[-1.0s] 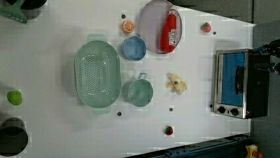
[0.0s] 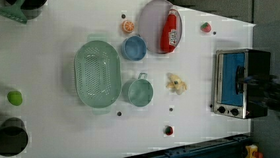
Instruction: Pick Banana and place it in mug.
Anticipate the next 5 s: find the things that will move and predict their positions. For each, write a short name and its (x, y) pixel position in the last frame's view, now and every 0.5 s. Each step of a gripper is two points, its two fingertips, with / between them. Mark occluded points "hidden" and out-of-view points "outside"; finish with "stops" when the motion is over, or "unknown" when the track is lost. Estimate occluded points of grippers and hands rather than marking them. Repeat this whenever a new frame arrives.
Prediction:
peeled toy banana: (177, 84) (177, 84) (177, 84) (177, 84) (176, 84) (184, 87) (217, 84) (228, 84) (179, 95) (147, 98) (138, 94)
black two-finger gripper: (238, 80)/(248, 87) (212, 82)/(223, 90) (186, 84)/(198, 92) (171, 84)/(183, 91) (171, 84)/(180, 87) (180, 87)/(185, 89) (213, 83)/(219, 87) (225, 83)/(229, 87) (176, 94)/(182, 99) (144, 97)/(150, 104) (134, 90)/(145, 104)

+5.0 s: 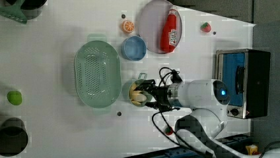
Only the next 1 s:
black two-finger gripper: (133, 89)/(145, 104) (155, 81)/(167, 98) (213, 69)/(221, 91)

